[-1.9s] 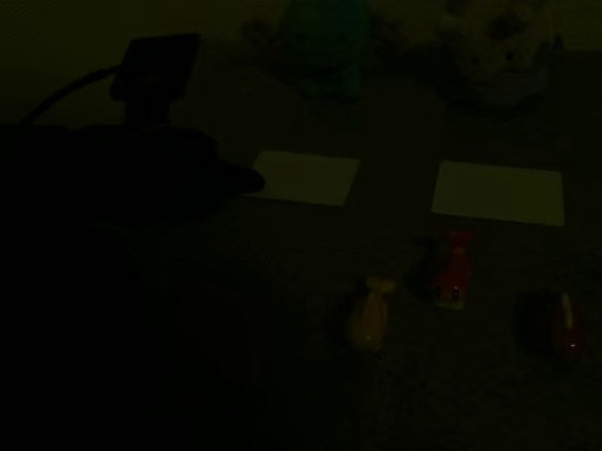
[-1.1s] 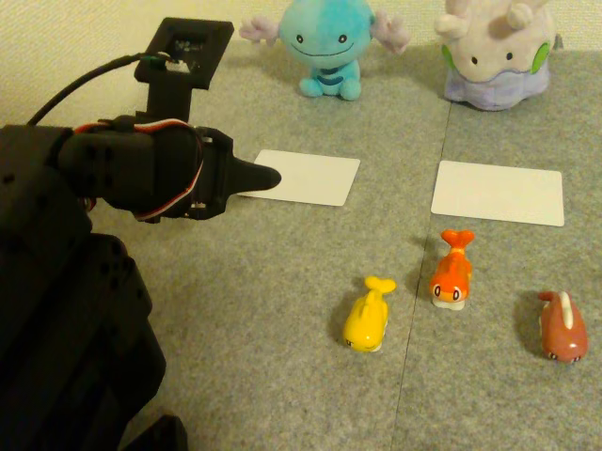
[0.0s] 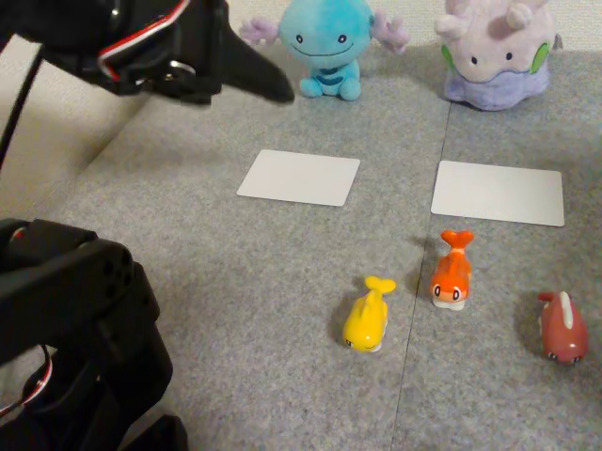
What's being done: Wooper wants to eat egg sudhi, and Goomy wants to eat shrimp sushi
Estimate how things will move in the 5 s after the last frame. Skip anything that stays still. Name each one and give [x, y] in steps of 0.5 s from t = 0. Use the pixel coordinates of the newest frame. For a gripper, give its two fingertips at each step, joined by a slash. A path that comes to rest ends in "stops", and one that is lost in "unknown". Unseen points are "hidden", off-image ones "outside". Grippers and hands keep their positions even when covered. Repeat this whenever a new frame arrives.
yellow fish toy: [368, 318] [368, 318] [358, 316] [348, 314] [342, 309] [327, 275] [270, 159] [271, 116] [278, 163] [293, 172] [297, 169]
gripper: [214, 108]/[264, 104] [288, 249]/[346, 245] [295, 311]/[351, 312] [322, 334]/[368, 337] [326, 328]/[333, 328] [320, 309]/[324, 309] [255, 145]/[258, 144] [267, 128]/[270, 129] [273, 171]/[275, 172] [285, 173]/[304, 175] [252, 134]/[299, 136]

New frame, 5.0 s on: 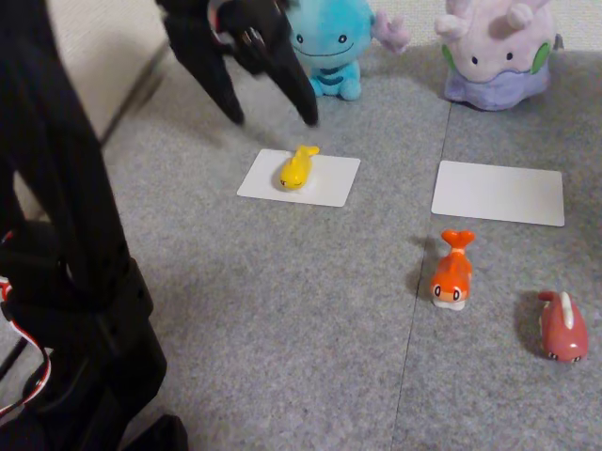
orange fish toy: [452, 272] [452, 272] [452, 272] [452, 272] [452, 272] [448, 271] [437, 273] [425, 275] [431, 272] [450, 210] [465, 178]
gripper: [252, 134]/[299, 136] [303, 52]/[365, 46] [376, 125]/[453, 112] [401, 218]/[470, 216] [411, 266]/[475, 270] [408, 283]/[457, 288] [410, 281]/[416, 281] [412, 284]/[416, 284] [416, 277]/[420, 278] [434, 215]/[439, 215] [483, 182]/[487, 182]

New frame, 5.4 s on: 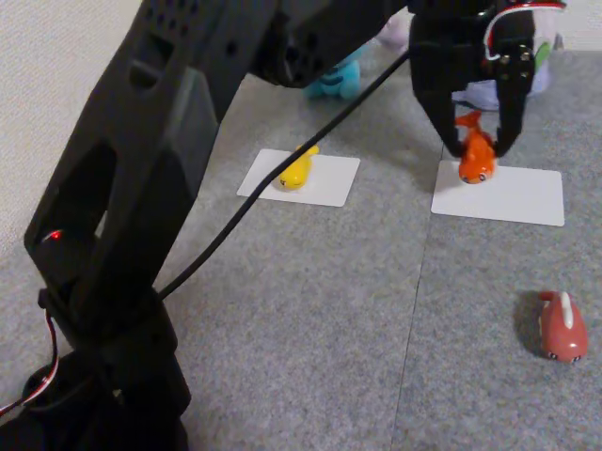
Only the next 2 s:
orange fish toy: [477, 152] [486, 160] [496, 167] [505, 175] [518, 173]
gripper: [466, 154]/[470, 153] [462, 171]/[466, 170] [484, 172]/[488, 171] [495, 174]/[505, 173] [491, 179]/[538, 176]

